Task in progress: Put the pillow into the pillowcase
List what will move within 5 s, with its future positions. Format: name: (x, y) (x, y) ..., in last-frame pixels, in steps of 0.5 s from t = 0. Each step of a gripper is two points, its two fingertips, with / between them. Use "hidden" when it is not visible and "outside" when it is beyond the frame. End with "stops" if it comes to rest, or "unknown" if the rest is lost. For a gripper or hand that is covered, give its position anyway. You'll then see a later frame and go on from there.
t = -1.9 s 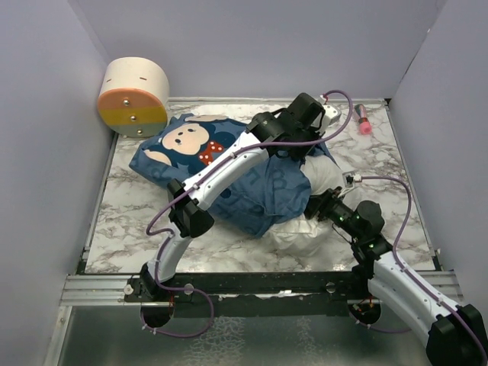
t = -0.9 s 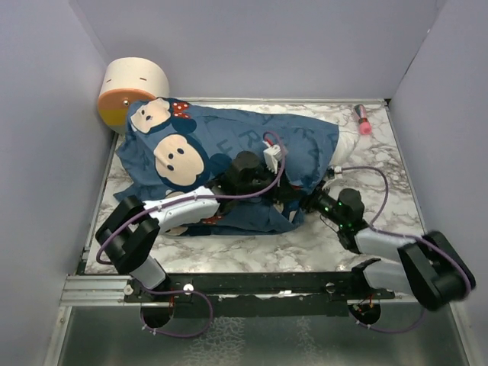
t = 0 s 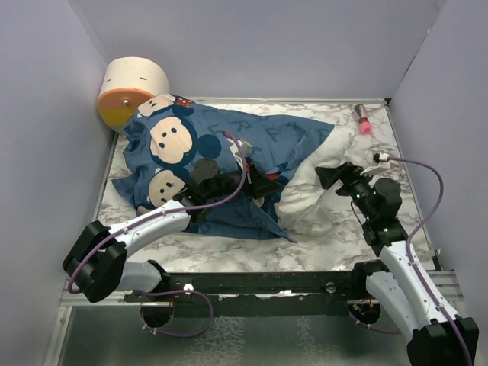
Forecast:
white pillow: (255, 169) (240, 179) (270, 176) (289, 177) (268, 193) (255, 203) (255, 204) (255, 204) (286, 185) (338, 153) (365, 122)
blue cartoon pillowcase: (220, 168) (212, 187) (245, 185) (265, 184) (238, 192) (223, 198) (222, 199) (218, 198) (251, 178) (308, 143) (339, 126)
robot's left gripper: (283, 186)/(283, 186) (314, 166)/(314, 166) (348, 135)/(348, 135) (360, 115)/(360, 115) (327, 183)/(328, 183) (293, 168)/(313, 183) (316, 116)/(343, 135) (313, 147)/(322, 155) (334, 146)/(334, 146) (387, 99)/(387, 100) (320, 84)/(320, 84)
robot's right gripper: (317, 168)/(335, 170) (278, 167)/(280, 166) (298, 147)/(299, 147) (342, 139)/(343, 140) (313, 182)/(313, 182) (301, 193)/(304, 192) (300, 194)/(302, 193) (300, 194)/(303, 193) (302, 192)/(302, 192) (351, 132)/(352, 132) (320, 77)/(321, 76)

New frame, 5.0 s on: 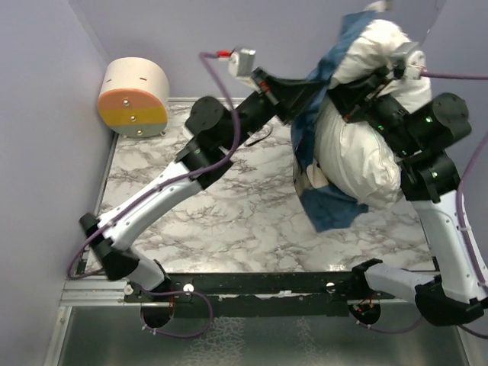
white pillow: (364, 122) (279, 169) (272, 187) (270, 192) (270, 192) (276, 188) (284, 179) (291, 175) (294, 176) (286, 174) (284, 174)
blue cartoon pillowcase: (339, 126) (294, 152) (286, 153) (290, 153) (290, 153) (296, 149) (298, 149) (308, 151) (317, 156) stops
robot's left gripper: (323, 83)/(323, 83) (209, 179)/(209, 179) (182, 203)/(196, 200) (210, 174)/(224, 178) (232, 193)/(242, 196) (238, 185)/(244, 187) (253, 169)/(254, 170) (248, 154)/(249, 154) (232, 154)/(246, 157) (212, 182)/(229, 190) (239, 219)/(253, 228)
robot's right gripper: (322, 76)/(323, 75) (215, 193)/(220, 183) (222, 212)/(219, 181) (240, 152)/(257, 132) (255, 163)/(272, 149) (269, 150)/(272, 148) (239, 157)/(240, 156) (251, 172)/(251, 172) (254, 183)/(261, 177) (257, 177)/(268, 158) (272, 192)/(286, 177)

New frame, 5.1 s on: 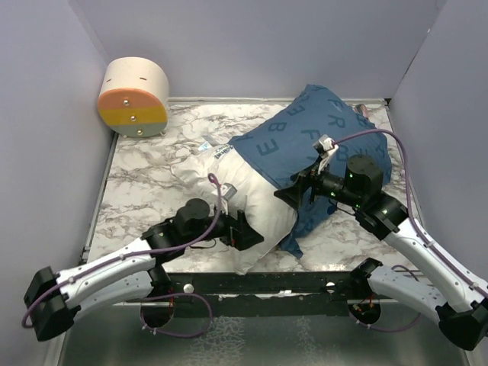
white pillow: (284, 174) (288, 153) (296, 148) (296, 147) (298, 146) (304, 145) (314, 146) (313, 146) (313, 147) (314, 149) (318, 145)
blue cartoon pillowcase: (314, 156) (322, 143) (331, 137) (331, 137) (332, 136) (336, 136) (345, 137) (345, 137) (345, 138) (345, 141) (353, 141)
robot's left gripper: (246, 227)/(263, 236) (261, 183)/(264, 183) (272, 180)/(274, 180) (274, 180)/(276, 181) (275, 179)/(276, 179) (287, 161)/(289, 163) (292, 187)/(294, 189) (295, 187)/(296, 188) (297, 187)/(298, 188) (300, 173)/(301, 175) (292, 158)/(294, 160)
robot's right gripper: (275, 192)/(290, 177) (294, 204)/(306, 198) (307, 191)/(322, 190) (313, 184)/(323, 184) (311, 176)/(313, 176) (280, 183)/(280, 183) (294, 187)/(302, 179) (312, 173)/(329, 171) (326, 169)/(327, 169) (296, 166)/(297, 166) (288, 189)/(289, 189)

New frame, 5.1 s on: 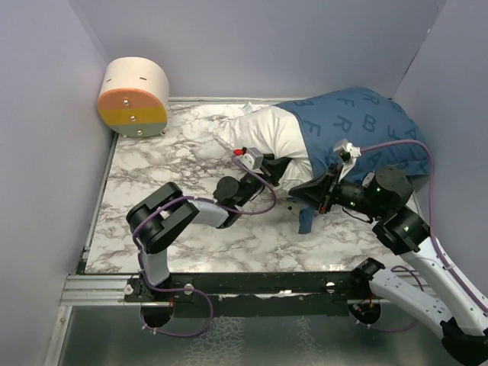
white pillow: (319, 143) (321, 147) (322, 150) (325, 152) (328, 154) (319, 160) (298, 161) (296, 156) (294, 156) (296, 155) (301, 151)
blue cartoon pillowcase: (355, 141) (354, 143) (355, 145) (357, 146) (357, 146) (333, 149) (298, 143) (301, 137) (302, 137) (301, 137) (299, 133)
robot's left gripper: (290, 152)/(292, 153) (280, 190)/(295, 205) (252, 177)/(270, 191) (234, 160)/(252, 161) (261, 155)/(266, 154) (277, 156)/(278, 157) (273, 170)/(275, 171) (246, 178)/(262, 188) (215, 179)/(235, 186) (199, 179)/(220, 184) (213, 196)/(220, 197)
robot's right gripper: (289, 190)/(290, 189) (290, 185)/(310, 168) (273, 127)/(301, 115) (286, 127)/(298, 122) (285, 131)/(286, 131) (260, 134)/(261, 134) (262, 162)/(263, 162) (265, 185)/(275, 169) (248, 203)/(251, 168) (241, 187)/(242, 177) (270, 146)/(271, 145)

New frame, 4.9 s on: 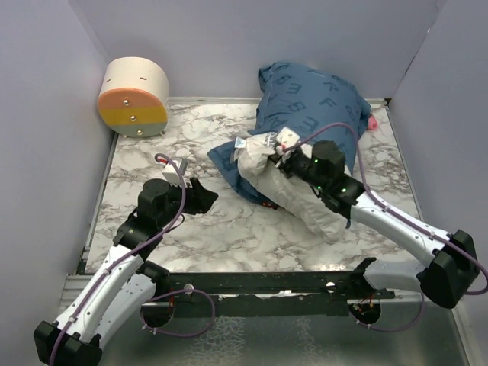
white pillow: (301, 151) (301, 151) (301, 150) (298, 151) (284, 153) (281, 153) (287, 149) stops
blue cartoon pillowcase: (299, 133) (300, 133) (301, 133) (300, 135) (284, 145) (283, 145) (286, 142) (290, 141) stops
robot's left gripper: (206, 193)/(217, 194) (223, 186)/(234, 185) (235, 187)/(250, 186) (257, 174)/(257, 174) (238, 173)/(238, 174) (224, 187)/(224, 187) (227, 190)/(227, 190) (233, 187)/(233, 188) (220, 201)/(235, 201) (228, 215)/(242, 214) (248, 201)/(250, 201)
robot's right gripper: (267, 153)/(268, 151) (265, 150)/(266, 149) (266, 148)/(267, 146) (268, 147)/(269, 146) (257, 129)/(258, 127) (269, 138)/(271, 137) (270, 143)/(271, 142) (257, 157)/(264, 152) (247, 176)/(256, 157) (267, 194)/(281, 169) (272, 191)/(293, 177)

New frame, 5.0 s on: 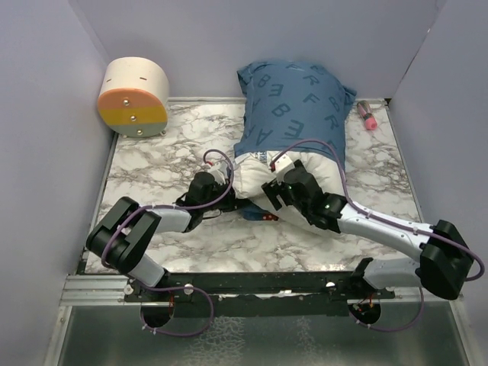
white pillow: (290, 151) (290, 143) (282, 149) (279, 151) (278, 151) (278, 151) (286, 149) (288, 149) stops
blue cartoon pillowcase: (292, 137) (288, 141) (282, 139) (281, 139) (281, 139) (281, 139) (284, 137) stops
robot's left gripper: (248, 201)/(250, 201) (243, 194)/(244, 194) (238, 218)/(247, 220) (231, 158)/(245, 169) (192, 155)/(209, 158) (202, 166)/(216, 174) (225, 175)/(234, 190) (240, 189)/(240, 189) (224, 187)/(234, 200) (237, 203)/(250, 208) (250, 198)/(250, 198)
robot's right gripper: (273, 190)/(292, 176) (295, 145)/(296, 145) (265, 186)/(272, 179) (270, 204)/(281, 188) (257, 201)/(269, 176) (240, 189)/(243, 176) (263, 173)/(263, 172) (268, 172)/(269, 170) (273, 170)/(274, 169) (272, 170)/(273, 169) (269, 169)/(270, 167)

